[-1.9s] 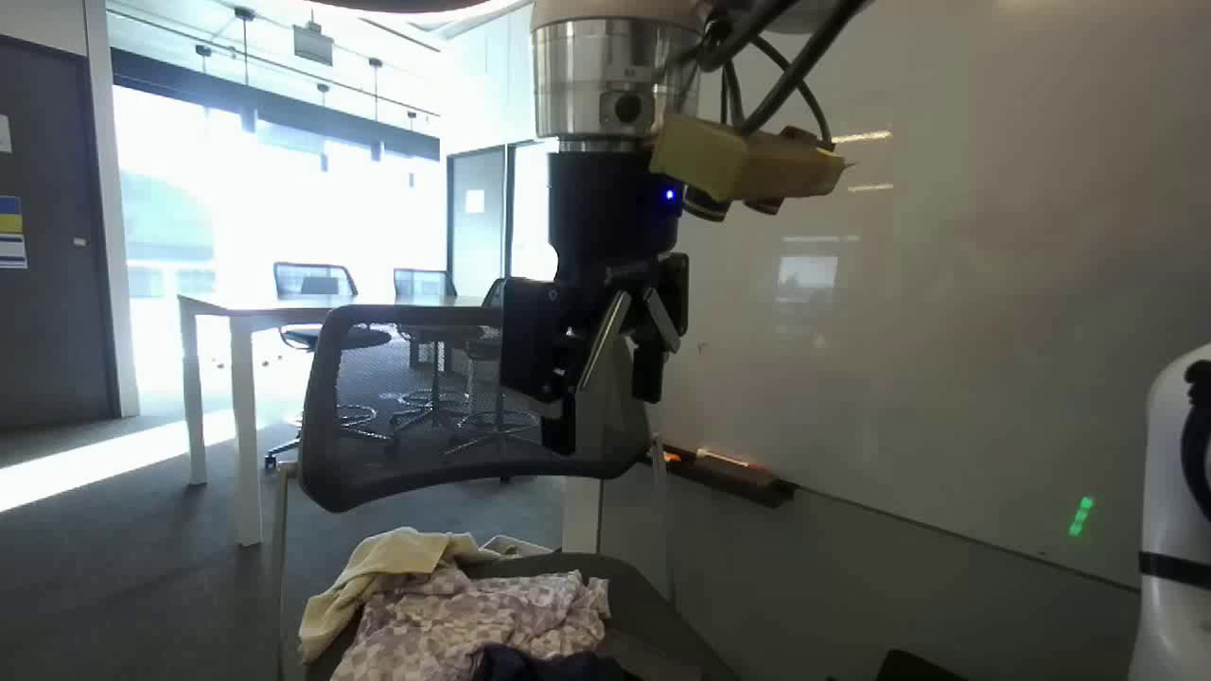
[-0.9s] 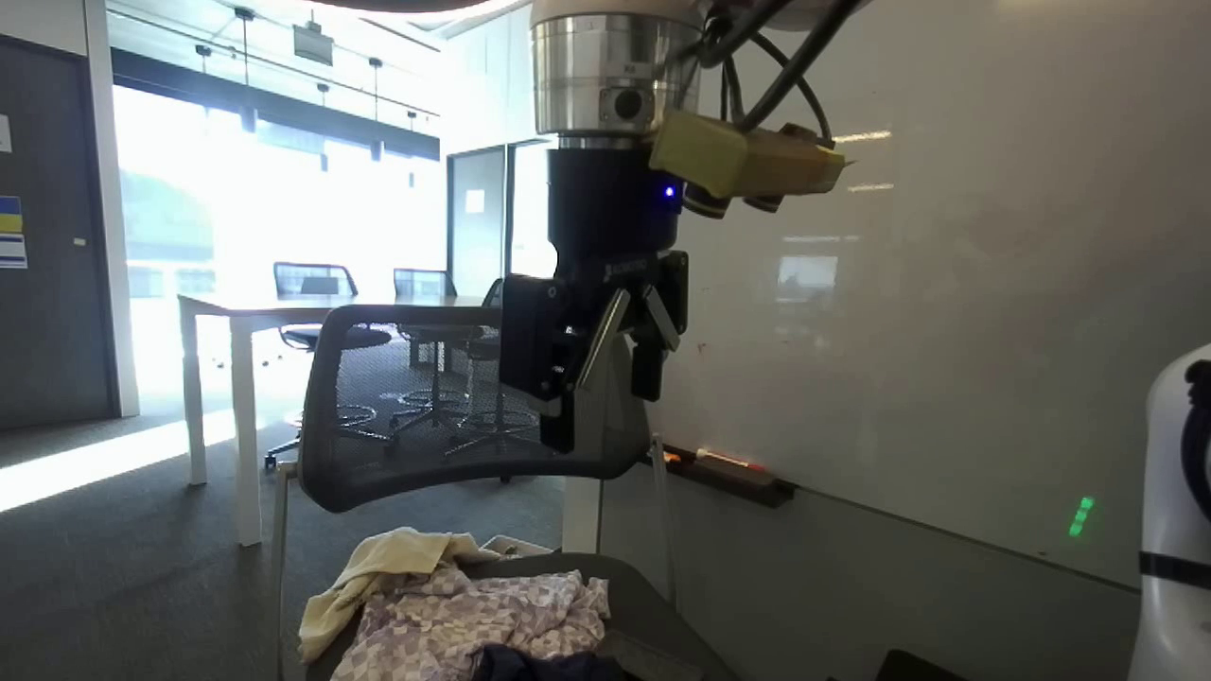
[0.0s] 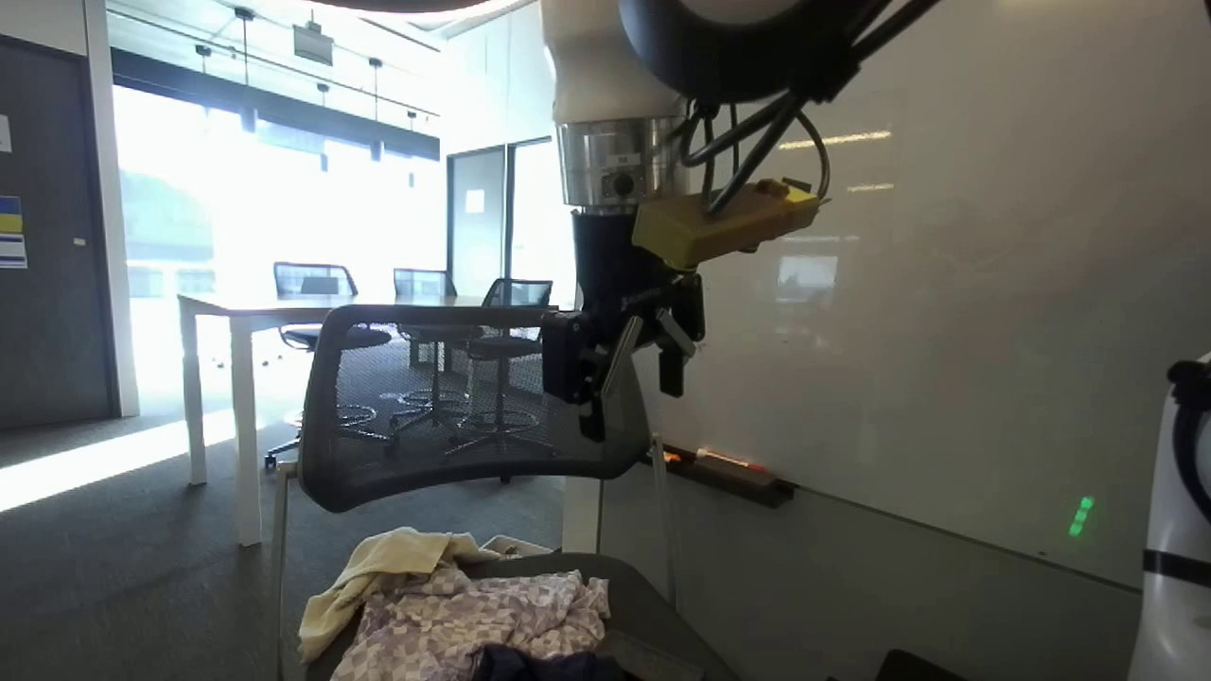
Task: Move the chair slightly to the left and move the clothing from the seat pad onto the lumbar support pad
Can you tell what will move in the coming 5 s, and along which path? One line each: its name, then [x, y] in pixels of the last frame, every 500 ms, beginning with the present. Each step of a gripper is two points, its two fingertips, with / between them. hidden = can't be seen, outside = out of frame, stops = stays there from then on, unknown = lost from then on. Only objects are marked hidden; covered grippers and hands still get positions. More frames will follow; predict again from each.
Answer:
gripper: [667, 392]/[595, 434] [683, 342]/[629, 378] [678, 335]/[647, 368] [666, 349]/[639, 381] [665, 349]/[639, 380] [671, 364]/[646, 393] [636, 371]/[616, 392] [649, 365]/[633, 386] [653, 366]/[638, 387] [642, 377]/[635, 388] [626, 377]/[622, 384]

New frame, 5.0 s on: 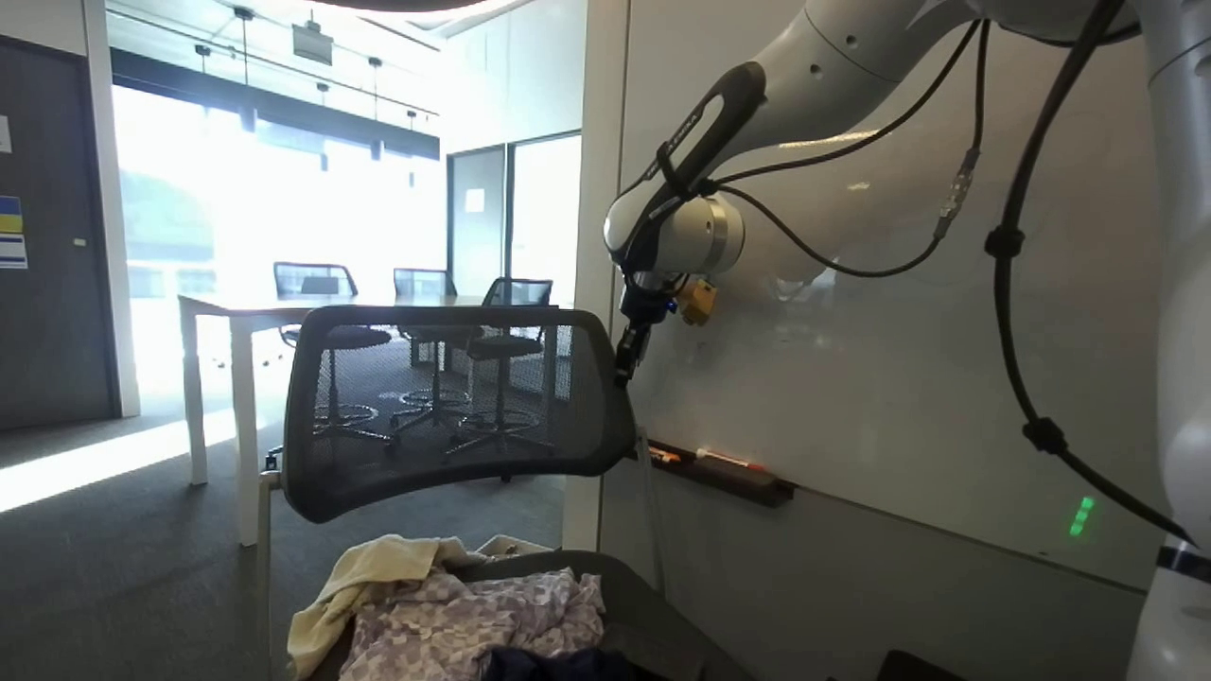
black mesh office chair: [481, 505] [470, 509] [452, 515] [403, 523] [389, 526] [378, 528] stops
purple checkered garment: [471, 626] [468, 628] [460, 632] [454, 646] stops
cream cloth: [371, 592] [357, 603] [337, 617] [294, 643] [283, 648] [274, 652] stops
dark navy cloth: [558, 666] [574, 664] [587, 662] [597, 669] stops
gripper: [626, 377]/[622, 384] [603, 374]/[601, 381] [574, 371]/[574, 379] [532, 374]/[536, 383] [503, 393]/[507, 398] [506, 391]/[522, 407] [521, 352]/[535, 380] [536, 360]/[538, 387] [533, 353]/[533, 385] [537, 365]/[537, 396] [469, 417]/[455, 440]

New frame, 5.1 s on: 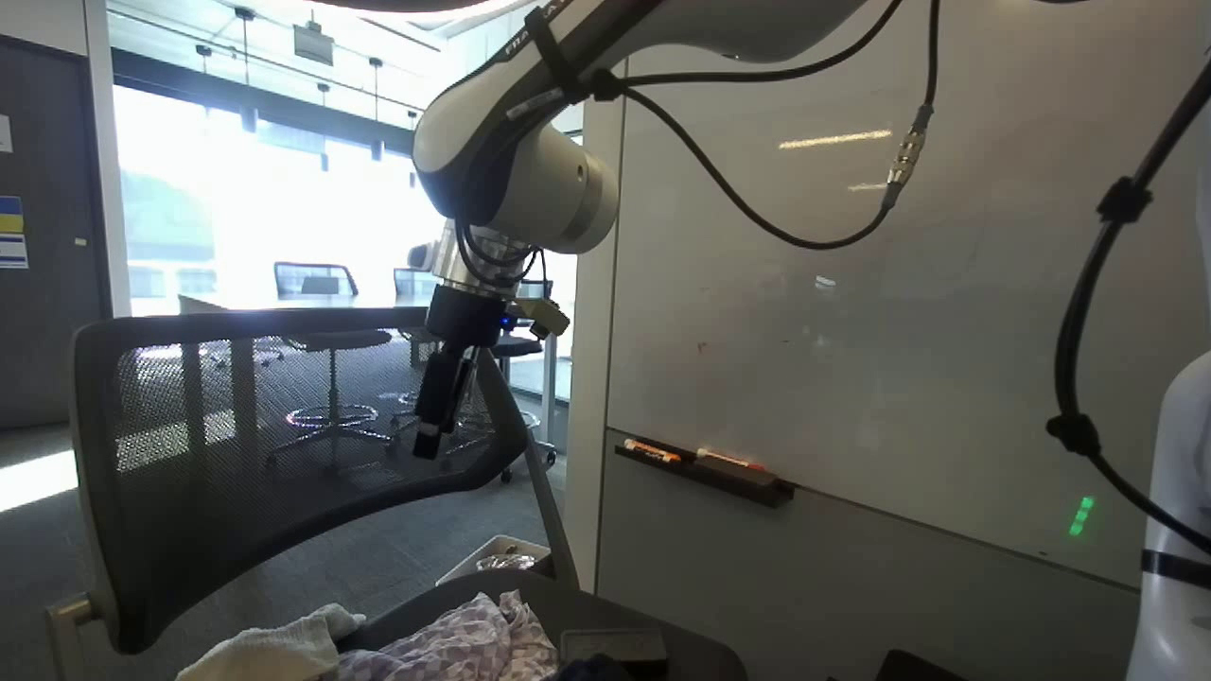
purple checkered garment: [448, 653] [448, 653] [448, 653] [448, 653] [448, 653] [448, 656] [447, 655] [444, 641] [430, 609] [387, 548] [361, 453]
gripper: [445, 430]/[429, 454] [390, 499]/[382, 534] [417, 564]/[429, 607] [453, 582]/[466, 625] [472, 608]/[490, 651] [477, 608]/[491, 647] [474, 621]/[478, 635] [454, 608]/[455, 611] [419, 527]/[420, 531] [374, 413]/[374, 416] [353, 277]/[352, 281]

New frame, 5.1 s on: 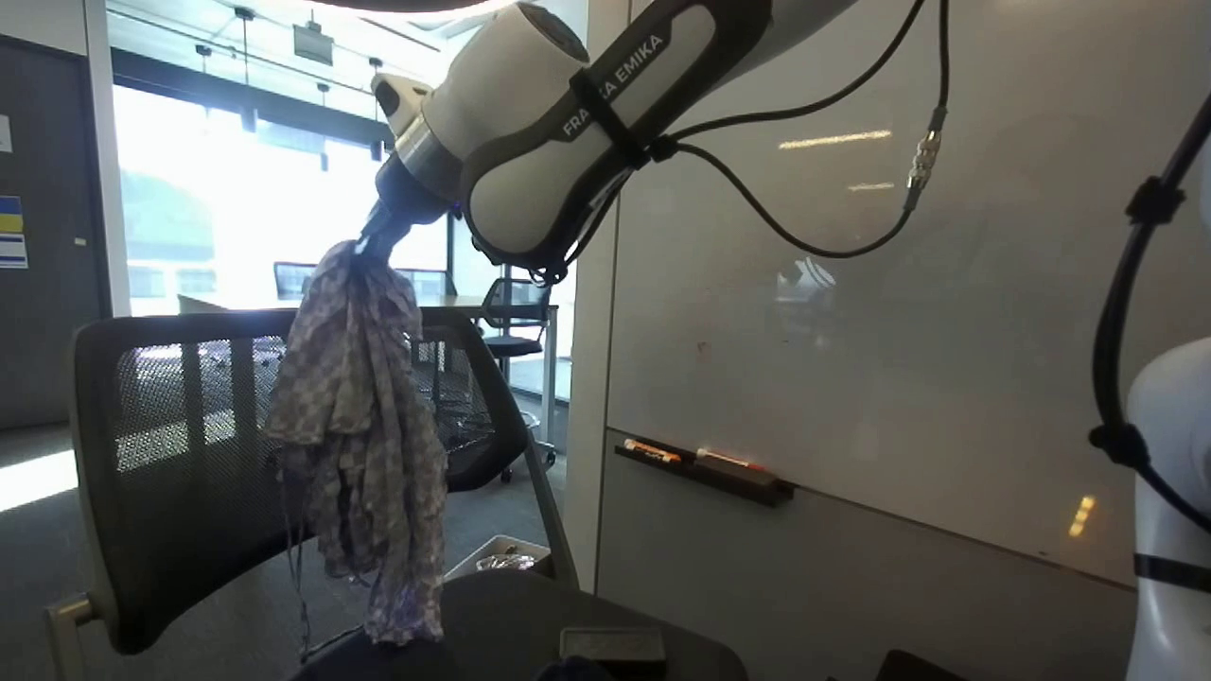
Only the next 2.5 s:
purple checkered garment: [358, 439] [311, 391] [307, 425] [319, 439] [336, 444] [352, 449]
gripper: [348, 259]/[347, 263] [252, 184]/[251, 188] [272, 252]/[268, 264] [351, 220]/[338, 259] [422, 198]/[408, 239] [408, 257]/[397, 297]

